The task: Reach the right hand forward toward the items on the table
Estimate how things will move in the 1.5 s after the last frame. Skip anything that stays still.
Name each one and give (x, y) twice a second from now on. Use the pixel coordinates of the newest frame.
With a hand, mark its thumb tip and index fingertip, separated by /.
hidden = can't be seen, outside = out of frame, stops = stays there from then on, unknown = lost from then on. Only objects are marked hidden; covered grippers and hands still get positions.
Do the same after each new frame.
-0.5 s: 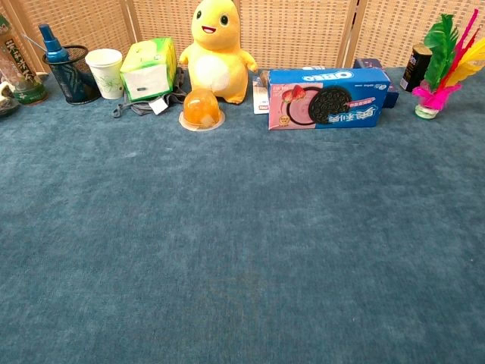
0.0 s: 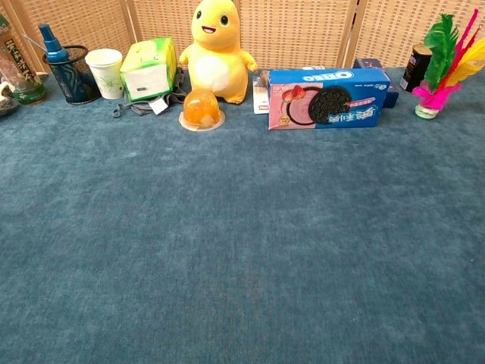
robot hand: outside outside (386, 136)/(335, 86) (342, 143)/(287, 94)

